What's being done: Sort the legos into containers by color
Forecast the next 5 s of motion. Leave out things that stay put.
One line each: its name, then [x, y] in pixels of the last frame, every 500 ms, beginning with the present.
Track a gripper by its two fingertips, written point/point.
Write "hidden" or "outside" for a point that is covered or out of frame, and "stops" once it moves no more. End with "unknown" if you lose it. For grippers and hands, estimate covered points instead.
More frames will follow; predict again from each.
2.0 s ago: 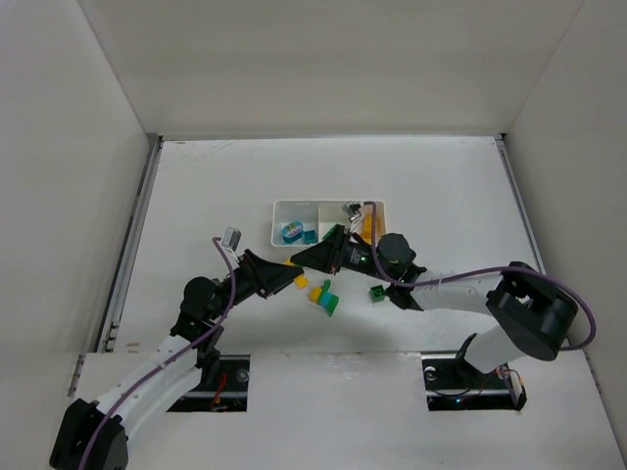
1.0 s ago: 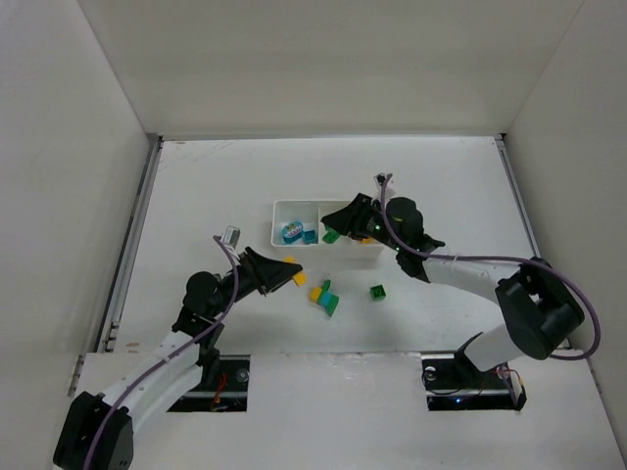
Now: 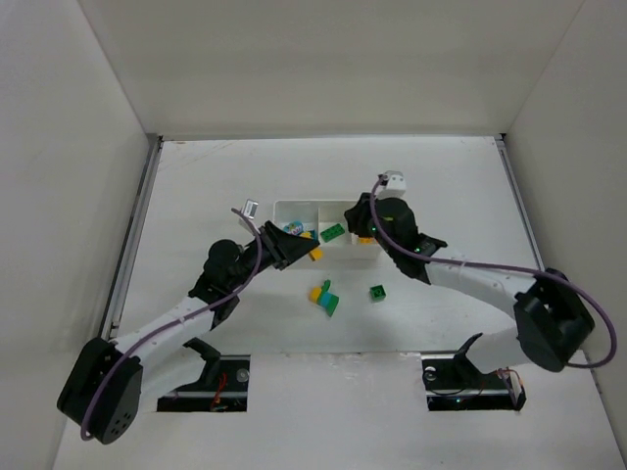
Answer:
long yellow lego brick: [312, 246] [356, 211] hidden [370, 223] [370, 223] [370, 223] [370, 223] [370, 223] hidden hidden hidden
square green lego brick: [377, 293] [377, 293] [377, 293] [377, 293] [377, 293] [377, 293] hidden hidden hidden hidden [331, 239]
robot's left gripper: [315, 243]/[318, 241] [356, 214]/[365, 213] [364, 221]/[374, 222] [353, 218]/[376, 221] [298, 228]/[321, 228] [269, 244]/[291, 242] [269, 247]/[290, 245] [271, 248]/[291, 246] stops
robot's right gripper: [347, 212]/[355, 212] [397, 226]/[402, 228] [397, 222]/[408, 227] [387, 232]/[405, 237] [370, 280]/[393, 282] [360, 285]/[379, 287] [355, 294]/[378, 294] [364, 294]/[379, 294] [350, 261]/[362, 261] [329, 219]/[348, 218] [328, 259]/[349, 252]

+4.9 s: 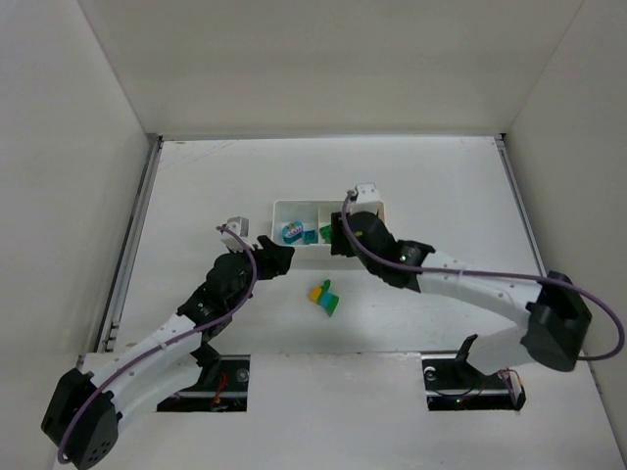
small yellow lego brick: [315, 294] [315, 294] [314, 296] [314, 292] [310, 294] [306, 296] [303, 292] [296, 279] [279, 257] [275, 238] [274, 234]
flat green lego plate: [323, 291] hidden hidden hidden hidden hidden hidden [298, 267] [285, 254] [281, 233] [281, 229]
teal lego brick: [325, 300] hidden hidden hidden hidden hidden hidden [301, 278] [290, 263] [287, 243] [287, 238]
sloped green lego brick: [332, 305] [332, 305] [332, 305] hidden hidden [317, 306] [316, 305] [311, 292] [297, 267] [295, 246] [296, 241]
robot's left gripper: [273, 249]/[292, 247] [280, 257]/[293, 257] [277, 273]/[291, 271] [281, 290]/[301, 285] [290, 289]/[301, 278] [299, 293]/[308, 284] [305, 297]/[311, 291] [304, 289]/[308, 284] [284, 262]/[287, 256] [283, 242]/[284, 236] [284, 239]/[284, 233]
robot's right gripper: [332, 235]/[352, 231] [319, 299]/[341, 286] [318, 302]/[335, 291] [320, 300]/[332, 292] [312, 300]/[322, 292] [309, 303]/[319, 294] [307, 301]/[317, 293] [299, 301]/[315, 287] [313, 285]/[332, 270] [295, 255]/[306, 252] [293, 250]/[301, 249]

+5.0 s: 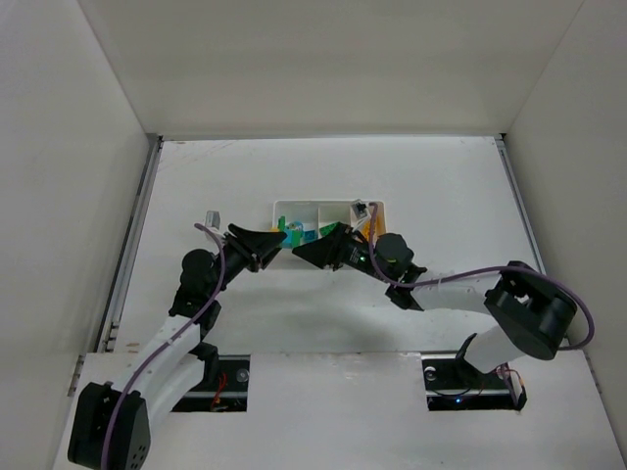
small yellow lego brick: [274, 234] [275, 236] [267, 235] [267, 235] [270, 236] [276, 237] [293, 258] [292, 259] [278, 249] [268, 241] [267, 247]
flat green lego plate: [281, 229] [282, 231] [274, 229] [273, 229] [275, 231] [283, 232] [299, 253] [299, 256] [285, 245] [274, 239] [273, 245]
teal lego brick: [287, 238] [287, 240] [280, 238] [279, 238] [281, 240] [288, 241] [303, 261] [307, 261] [310, 261] [303, 235] [307, 231]
sloped green lego brick: [296, 241] [297, 243] [309, 238] [321, 236] [332, 235] [332, 234] [332, 234] [332, 234] [332, 234] hidden hidden
robot's left gripper: [284, 239]/[285, 233] [285, 241]/[285, 236] [275, 239]/[276, 233] [275, 240]/[276, 234] [278, 241]/[279, 235] [286, 242]/[286, 236] [301, 264]/[301, 256] [303, 267]/[304, 259] [287, 254]/[286, 246] [276, 247]/[276, 240] [276, 253]/[276, 247]
robot's right gripper: [293, 250]/[301, 249] [293, 247]/[296, 248] [308, 243]/[311, 244] [326, 222]/[334, 222] [329, 226]/[348, 224] [303, 258]/[321, 242] [299, 274]/[311, 253] [301, 271]/[306, 261] [306, 269]/[312, 260] [299, 241]/[307, 234] [290, 223]/[310, 213]

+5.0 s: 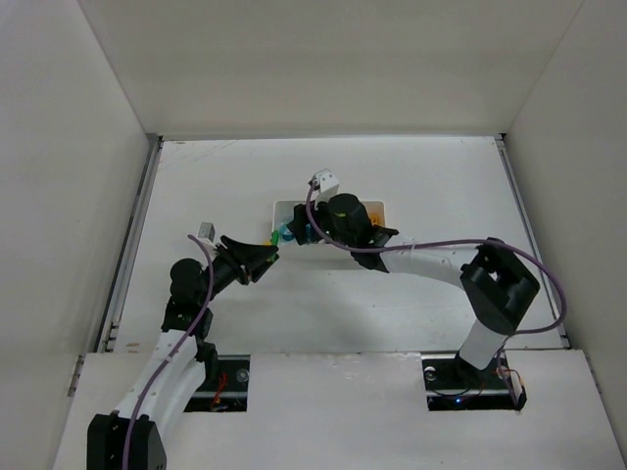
small yellow lego brick: [267, 247] [278, 254] [286, 259] [288, 259] [289, 260] [291, 264] [288, 263] [279, 256] [285, 252] [293, 248] hidden
flat green lego plate: [273, 245] [286, 249] [294, 253] [296, 254] [296, 255] [299, 259] [308, 255] [330, 243] [345, 235] stops
robot's left gripper: [276, 253]/[276, 247] [288, 259]/[288, 256] [296, 262]/[298, 260] [297, 262]/[298, 260] [295, 259]/[297, 256] [294, 259]/[296, 256] [293, 259]/[295, 257] [281, 249]/[283, 246] [283, 249]/[285, 245] [299, 241]/[304, 238] [356, 219]/[366, 218]
robot's right gripper: [290, 223]/[310, 213] [308, 220]/[327, 220] [290, 237]/[300, 240] [289, 242]/[293, 244] [291, 243]/[295, 245] [295, 243]/[299, 246] [298, 245]/[302, 247] [327, 230]/[331, 232] [336, 208]/[345, 210] [341, 204]/[355, 205] [415, 212]/[417, 212]

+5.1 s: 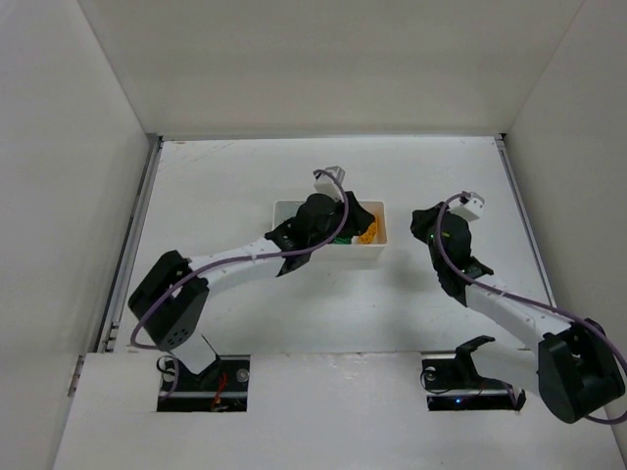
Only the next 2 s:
robot's left gripper: [362, 217]/[372, 217] [365, 212]/[385, 215] [341, 197]/[378, 203] [238, 244]/[273, 233] [210, 280]/[243, 261]
robot's right gripper: [416, 211]/[418, 212] [418, 209]/[421, 210] [419, 210]/[422, 212] [420, 206]/[435, 217] [420, 222]/[446, 239]

